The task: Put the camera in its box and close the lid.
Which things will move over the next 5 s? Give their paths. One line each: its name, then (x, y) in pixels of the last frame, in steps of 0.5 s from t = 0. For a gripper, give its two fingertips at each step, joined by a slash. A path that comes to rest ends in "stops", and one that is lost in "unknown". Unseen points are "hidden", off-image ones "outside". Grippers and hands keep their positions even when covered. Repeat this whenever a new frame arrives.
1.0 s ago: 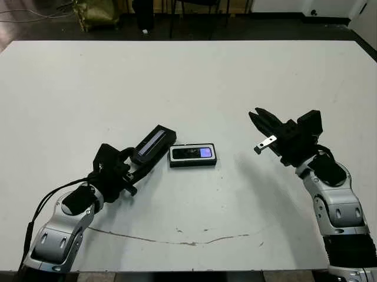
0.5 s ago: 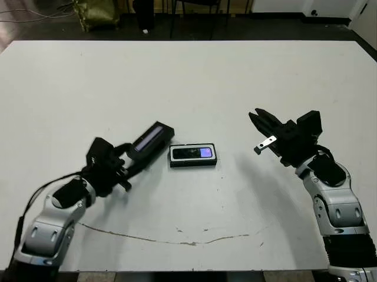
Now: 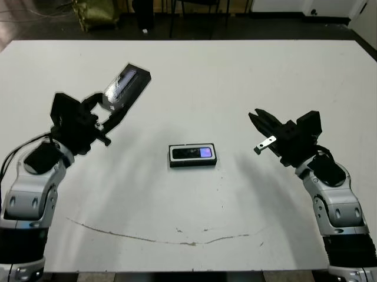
black box lid: (125, 89) (156, 100) (164, 122) (172, 128) (180, 135) (184, 139) (188, 144) (192, 147) (194, 149) (195, 151) (196, 153)
left gripper: (112, 93)/(125, 109) (139, 100)/(147, 117) (150, 116)/(154, 135) (157, 122)/(162, 140) (164, 128)/(170, 146) (169, 134)/(173, 152) (173, 139)/(176, 157) (177, 142)/(179, 161) (179, 142)/(180, 161) stops
right gripper: (249, 113)/(255, 109) (250, 112)/(257, 108) (257, 110)/(263, 107) stops

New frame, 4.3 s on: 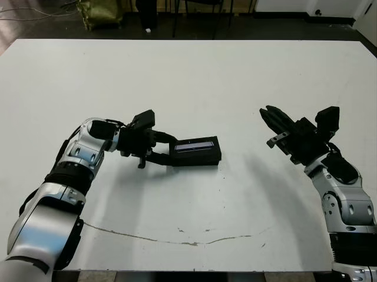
left gripper: (180, 142)/(181, 162) (180, 142)/(181, 163) (180, 143)/(182, 164) (180, 143)/(182, 164) (182, 142)/(182, 167) (176, 138)/(172, 173) (147, 140)/(141, 183) (103, 76)/(131, 107) (183, 103)/(193, 110) (190, 122)/(197, 128) (197, 141)/(202, 146)

